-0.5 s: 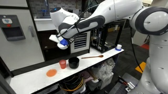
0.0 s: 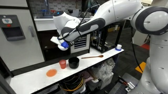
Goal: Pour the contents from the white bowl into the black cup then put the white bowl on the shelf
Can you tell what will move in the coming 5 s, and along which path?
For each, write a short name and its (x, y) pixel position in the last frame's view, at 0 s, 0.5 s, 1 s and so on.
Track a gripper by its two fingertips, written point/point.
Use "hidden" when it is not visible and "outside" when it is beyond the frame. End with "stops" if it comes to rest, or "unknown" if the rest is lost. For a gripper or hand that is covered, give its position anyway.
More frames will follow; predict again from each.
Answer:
white bowl: (63, 47) (63, 47) (64, 48) (63, 49) (63, 51) (62, 52) (61, 52) (61, 51) (61, 53) (61, 53) (59, 53)
gripper: (68, 47)/(68, 47) (69, 48)/(68, 48) (68, 49)/(68, 49) (68, 51)/(68, 50) (67, 52)/(67, 52) (66, 53)/(66, 53) (65, 53)/(65, 53) (65, 52)/(64, 52) (65, 54)/(65, 54) (65, 55)/(64, 55) (63, 54)/(63, 54)

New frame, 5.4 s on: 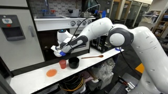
gripper: (63, 54)/(63, 54) (64, 55)/(61, 53) (65, 54)/(59, 50) (64, 52)/(58, 48) (65, 50)/(58, 47) (67, 51)/(60, 49) (69, 52)/(61, 51) (72, 52)/(63, 52) (79, 52)/(72, 54) (85, 48)/(79, 52) (85, 48)/(80, 52)

